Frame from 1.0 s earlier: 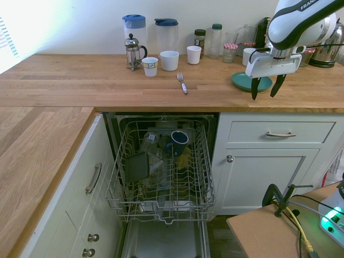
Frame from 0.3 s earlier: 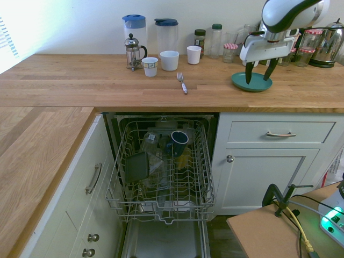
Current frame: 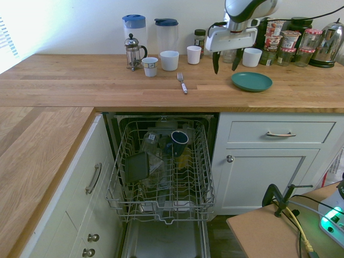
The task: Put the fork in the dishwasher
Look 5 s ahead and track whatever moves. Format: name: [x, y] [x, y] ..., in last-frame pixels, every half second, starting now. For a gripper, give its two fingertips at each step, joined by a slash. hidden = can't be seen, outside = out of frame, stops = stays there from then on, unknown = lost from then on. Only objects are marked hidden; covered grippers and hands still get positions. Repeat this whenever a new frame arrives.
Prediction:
white-handled fork: [182, 83] [182, 83] [182, 83] [182, 83] [182, 83] [182, 83] [183, 83] [184, 84] [187, 75] [186, 70] [180, 78]
robot gripper: [216, 74]/[233, 71] [187, 75]/[204, 73] [174, 78]/[192, 77] [173, 82]/[191, 81] [172, 84]/[190, 83] [174, 85]/[190, 84] [177, 85]/[187, 84] [182, 84]/[186, 84] [185, 76]/[188, 76] [183, 70]/[187, 70] [178, 79]/[182, 79]

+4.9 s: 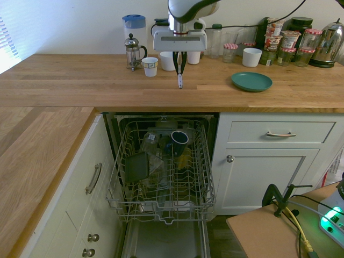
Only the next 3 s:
white-handled fork: [180, 75] [183, 102] [186, 129] [188, 155] [190, 168] [187, 175] [186, 175]
robot gripper: [178, 75]/[182, 75] [181, 102]/[185, 102] [183, 129]/[188, 129] [186, 155]/[191, 155] [188, 168]/[193, 168] [185, 174]/[189, 174] [183, 174]/[188, 174]

